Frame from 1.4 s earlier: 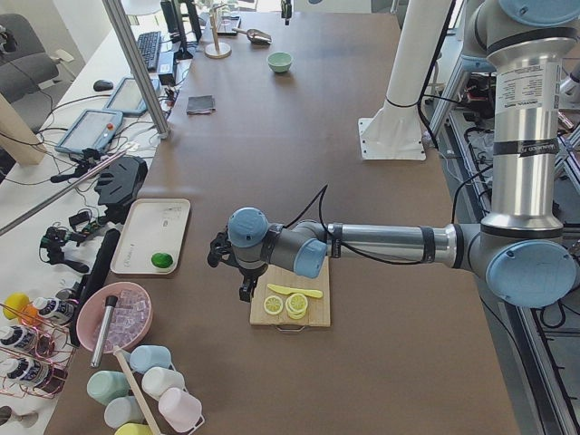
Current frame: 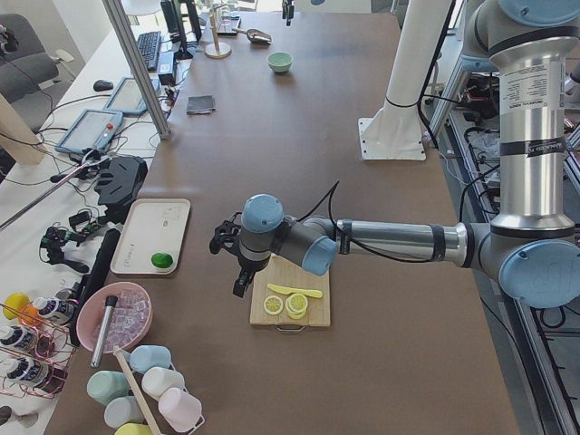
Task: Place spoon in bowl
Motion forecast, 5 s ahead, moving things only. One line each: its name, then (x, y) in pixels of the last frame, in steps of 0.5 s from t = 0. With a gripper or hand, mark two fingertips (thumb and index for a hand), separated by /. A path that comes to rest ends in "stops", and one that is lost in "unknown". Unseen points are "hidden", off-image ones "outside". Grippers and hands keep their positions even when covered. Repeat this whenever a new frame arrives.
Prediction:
green bowl: (280, 63) (280, 63) (280, 63) (280, 63) (280, 63) (280, 63) (280, 63) (279, 63) (283, 79) (288, 101) (292, 112)
left gripper: (237, 296)/(240, 292) (239, 296)/(242, 291) (241, 295)/(244, 291) (243, 295)/(246, 290) (243, 294)/(247, 290) (244, 294)/(247, 289) (244, 294)/(247, 289) (245, 294)/(247, 290) (255, 279)/(257, 274) (269, 257)/(271, 252) (275, 251)/(276, 247)
right gripper: (287, 25)/(288, 24) (287, 27)/(288, 26) (287, 29)/(288, 28) (286, 32)/(287, 30) (284, 40)/(285, 38) (281, 49)/(282, 46) (278, 56)/(279, 54) (277, 58)/(278, 55) (282, 74)/(282, 72) (289, 96)/(289, 94) (293, 107)/(293, 104)

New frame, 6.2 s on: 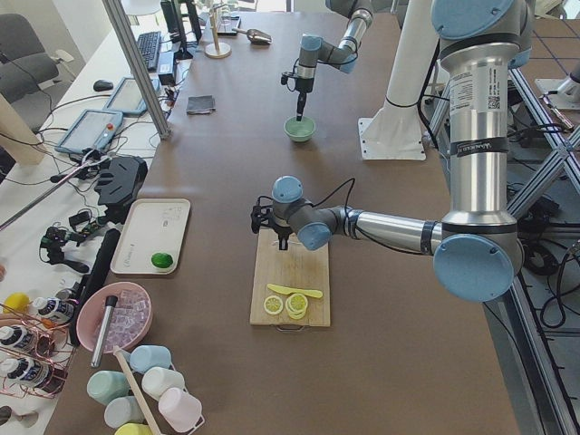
white spoon: (292, 243) (291, 205) (289, 167) (288, 129) hidden hidden (294, 127) stops
left gripper: (283, 250)/(284, 246) (282, 209)/(282, 205) (281, 169)/(281, 165) (280, 128)/(280, 125) (278, 135)/(278, 131) (262, 170)/(263, 166) (238, 225)/(241, 221) (239, 270)/(243, 266) (240, 314)/(245, 310) stops
right gripper: (298, 121)/(299, 119) (293, 100)/(293, 98) (287, 79)/(288, 76) (281, 58)/(282, 55) (278, 57)/(279, 55) (273, 46)/(274, 43) (268, 25)/(269, 23) (270, 21)/(271, 19) (273, 17)/(273, 15) stops
human hand: (16, 322)/(11, 315) outside outside outside (30, 303)/(14, 303) (23, 302)/(14, 299) (11, 302)/(14, 292) outside outside outside (14, 313)/(18, 301)

